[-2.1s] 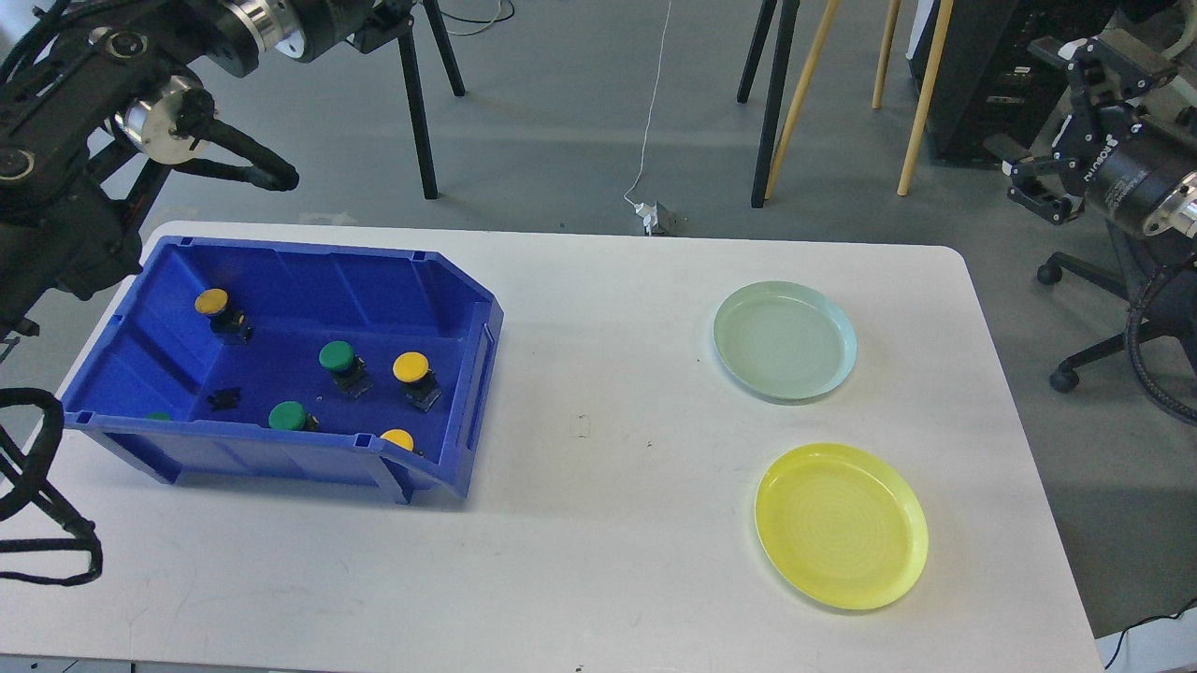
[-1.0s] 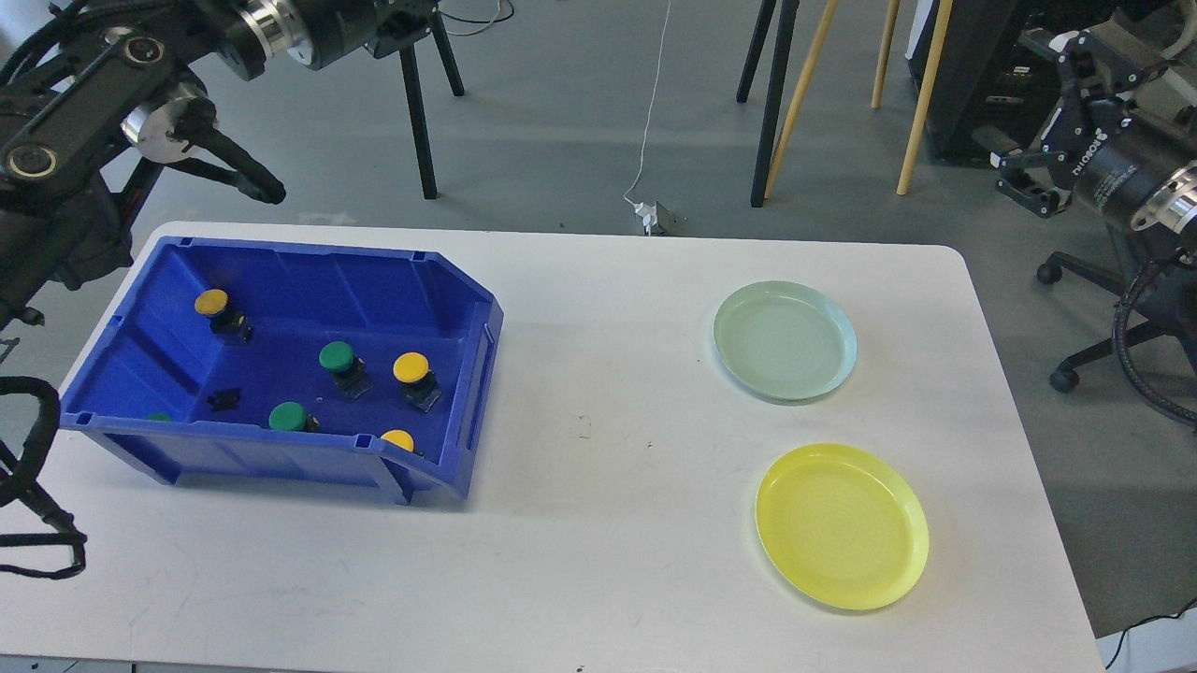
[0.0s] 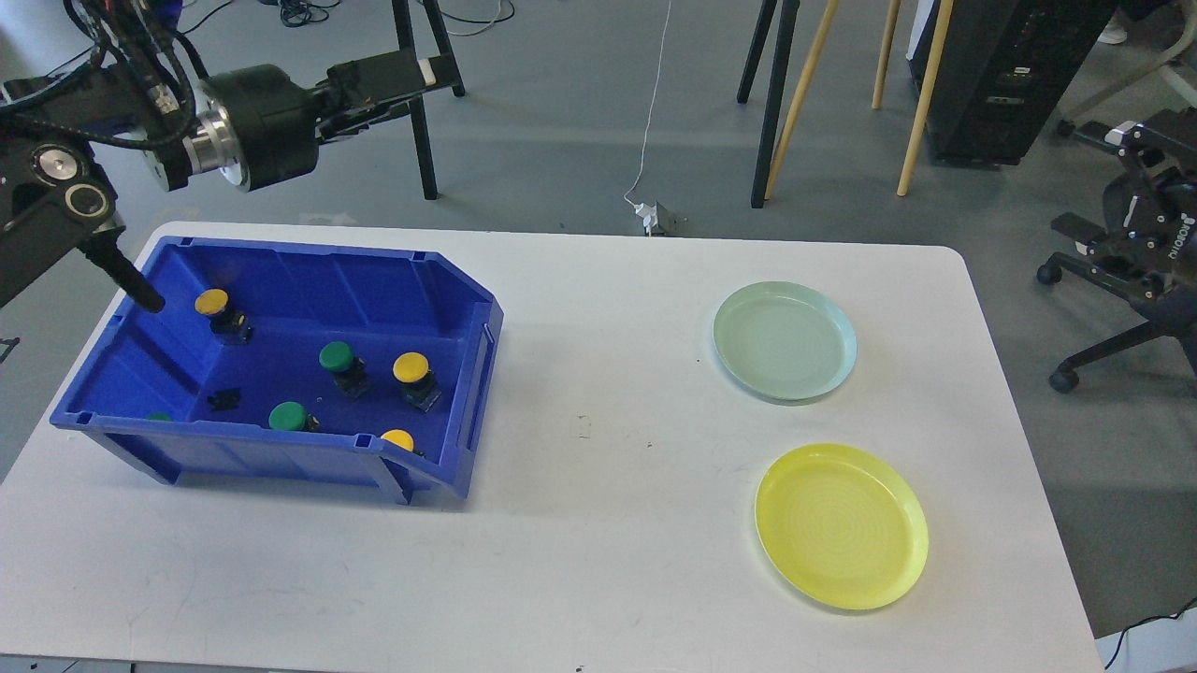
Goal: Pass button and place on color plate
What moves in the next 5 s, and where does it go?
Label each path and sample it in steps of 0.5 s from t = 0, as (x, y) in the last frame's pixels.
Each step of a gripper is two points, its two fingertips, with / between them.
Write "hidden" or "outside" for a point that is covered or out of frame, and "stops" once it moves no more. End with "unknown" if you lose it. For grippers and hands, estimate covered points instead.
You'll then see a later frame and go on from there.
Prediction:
green push button: (346, 368) (346, 368) (346, 368) (346, 368) (346, 368) (346, 368) (345, 367) (332, 354) (298, 271) (418, 27) (602, 9)
robot's left gripper: (449, 76)/(401, 107) (298, 228)/(229, 222) (298, 322)/(228, 297) (341, 346)/(274, 323) (354, 356)/(289, 334) (349, 370)/(291, 349) (342, 365)/(309, 354) (327, 355)/(304, 347) (270, 297)/(244, 289) outside/(380, 16) outside/(554, 25)
robot's right gripper: (1072, 122)/(1048, 206) (1108, 149)/(1083, 232) (1114, 141)/(1088, 225) (1110, 153)/(1085, 235) (1102, 157)/(1078, 239) (1102, 160)/(1078, 242) (1102, 160)/(1078, 242) (1097, 161)/(1073, 242) (1048, 163)/(1024, 243) (1037, 100)/(995, 181) (917, 14)/(881, 98)

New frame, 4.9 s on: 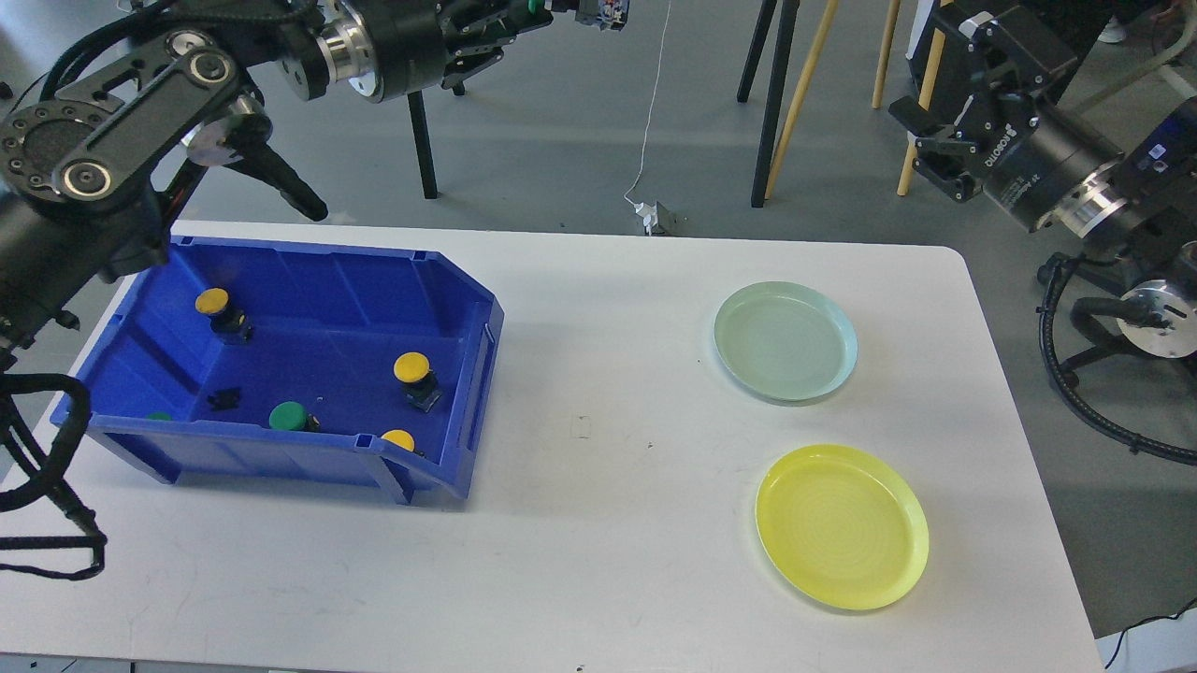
green push button: (585, 4) (691, 37) (740, 43) (756, 20) (796, 38) (799, 32) (791, 37) (786, 42) (776, 50) (830, 148) (820, 290)
robot's left gripper: outside/(539, 29) (661, 19)/(644, 52) (734, 49)/(714, 82) (733, 24)/(715, 61) (775, 46)/(757, 84) (776, 38)/(760, 78) (765, 40)/(751, 80) (767, 25)/(741, 101) (743, 59)/(703, 143) (529, 7)/(497, 85) outside/(484, 38)
robot's right gripper: (949, 16)/(908, 102) (851, 2)/(817, 85) outside/(795, 81) outside/(774, 59) outside/(783, 35) outside/(785, 37) outside/(790, 31) (788, 24)/(784, 37) (793, 19)/(789, 32) (844, 119)/(842, 129) (827, 282)/(831, 296)

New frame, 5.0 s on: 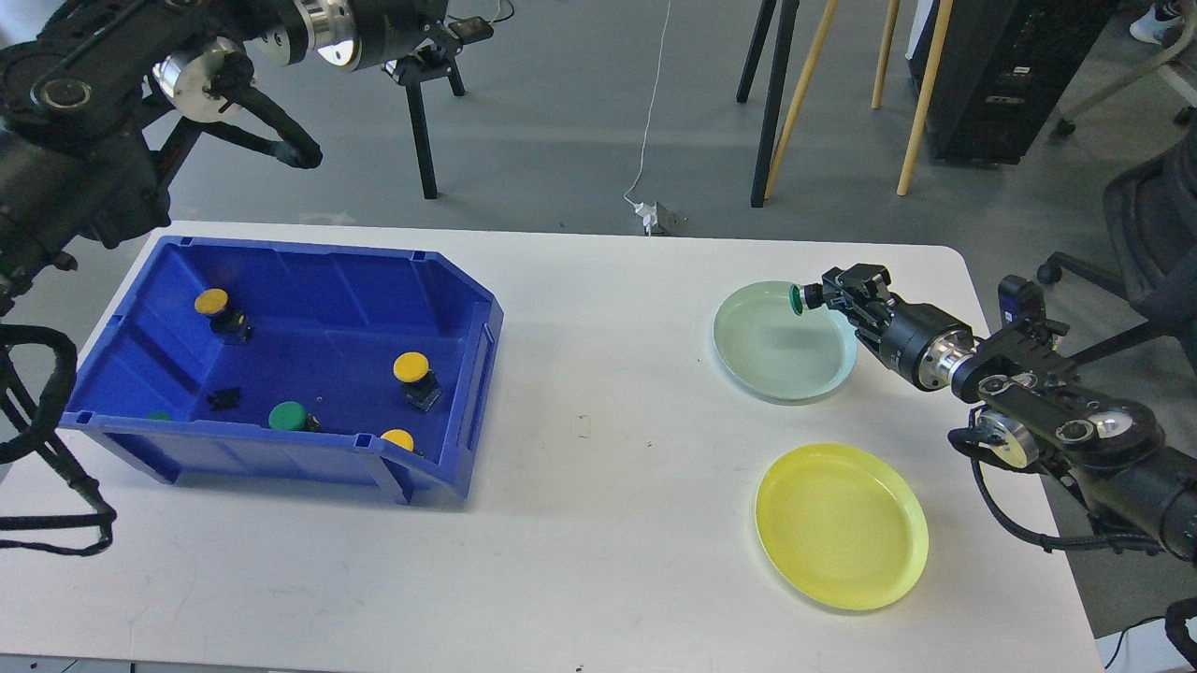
green push button: (819, 295) (776, 333) (744, 342) (731, 346) stops
yellow push button: (417, 381) (417, 381) (417, 381) (417, 381) (417, 381) (417, 381) (417, 381) (417, 381) (417, 381) (413, 376) (386, 344)
robot's left gripper: outside/(484, 37) outside/(460, 20) outside/(433, 29) (426, 21)/(392, 90) (328, 91)/(280, 139) (342, 295)/(275, 296) (410, 330)/(348, 297) (430, 361)/(369, 336) (428, 375)/(371, 356) (407, 378)/(386, 371) (384, 348)/(367, 342)
robot's right gripper: (824, 284)/(829, 298) (796, 290)/(812, 330) (849, 249)/(860, 303) (912, 205)/(902, 271) (1034, 124)/(999, 204) (1110, 124)/(1073, 207) (1133, 127)/(1096, 210) (1125, 139)/(1091, 221) (1120, 144)/(1087, 226) stops

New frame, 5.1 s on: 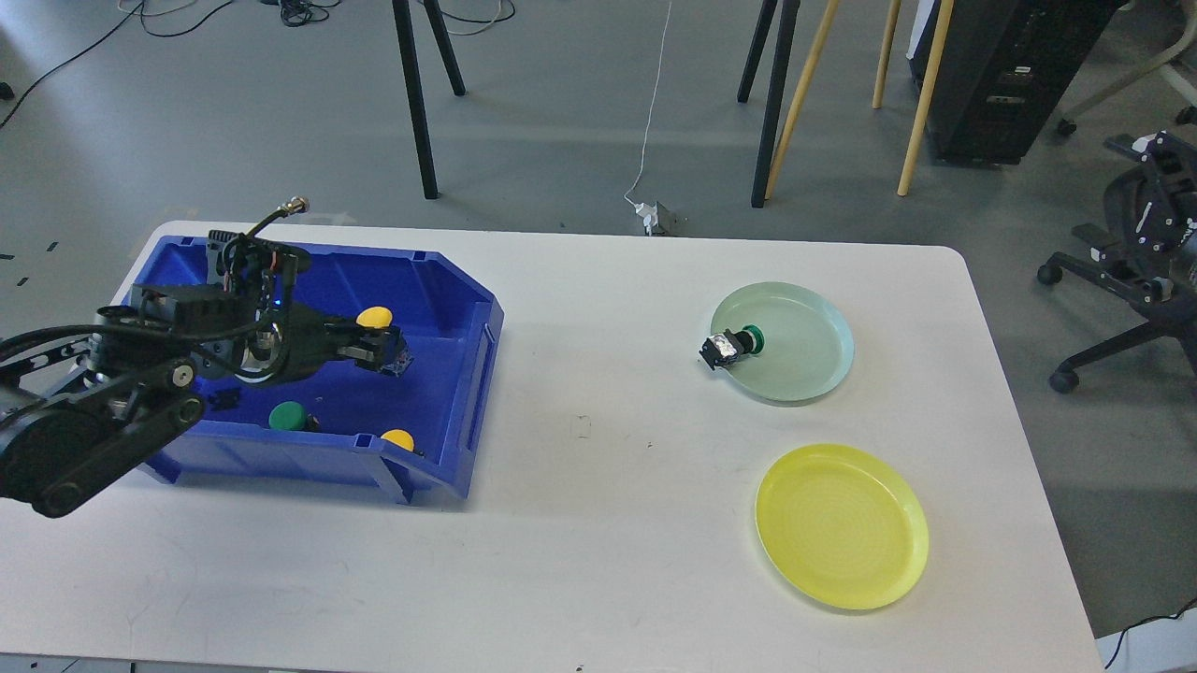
yellow push button: (383, 340) (363, 238) (560, 98) (671, 79) (720, 63) (754, 38) (758, 50) (753, 49) (755, 50) (756, 53) (755, 63)
robot's left gripper: (380, 342)/(362, 336) (367, 213)/(349, 216) (578, 86)/(567, 108) (656, 75)/(650, 102) (711, 65)/(703, 93) (750, 36)/(741, 67) (750, 49)/(742, 79) (742, 45)/(734, 75) (749, 43)/(739, 80) (742, 24)/(714, 125) (741, 44)/(710, 142)
robot's right gripper: (1113, 143)/(1080, 225) (1096, 131)/(1062, 213) (1005, 90)/(967, 174) (878, 41)/(836, 135) (812, 32)/(775, 127) (797, 4)/(761, 101) (782, 2)/(751, 82) (768, 25)/(752, 72) (761, 43)/(755, 62) stops

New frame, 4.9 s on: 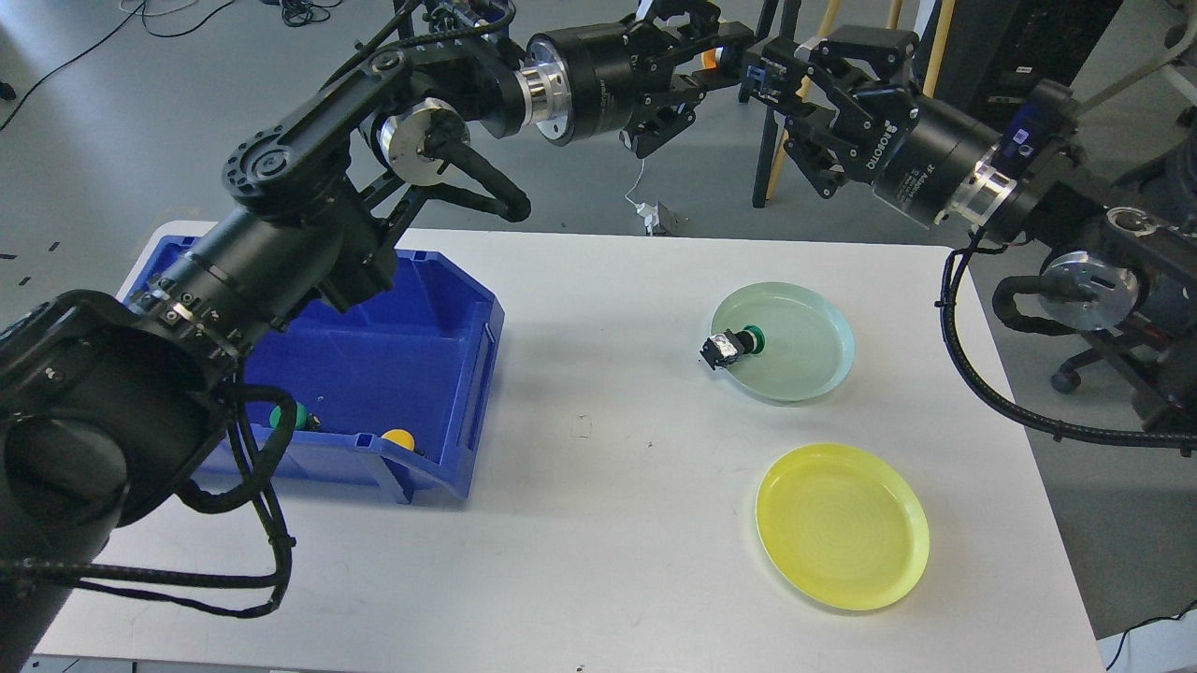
yellow push button: (756, 64) (752, 62) (756, 54) (799, 19) (799, 33) (810, 37) (864, 137) (904, 391) (864, 487) (821, 523) (821, 523)
robot's left gripper: (742, 43)/(711, 141) (730, 41)/(699, 139) (729, 32)/(700, 131) (725, 32)/(696, 130) (730, 26)/(701, 126) (699, 17)/(673, 116) outside/(595, 53) outside/(578, 6) outside outside outside
robot's right gripper: (769, 42)/(763, 60) (767, 40)/(761, 58) (772, 31)/(766, 50) (788, 25)/(781, 44) (782, 19)/(776, 38) (806, 15)/(800, 34) (873, 124)/(870, 141) (914, 377)/(918, 392) (851, 465)/(873, 510) (854, 395)/(876, 457) (1034, 98)/(1008, 179)

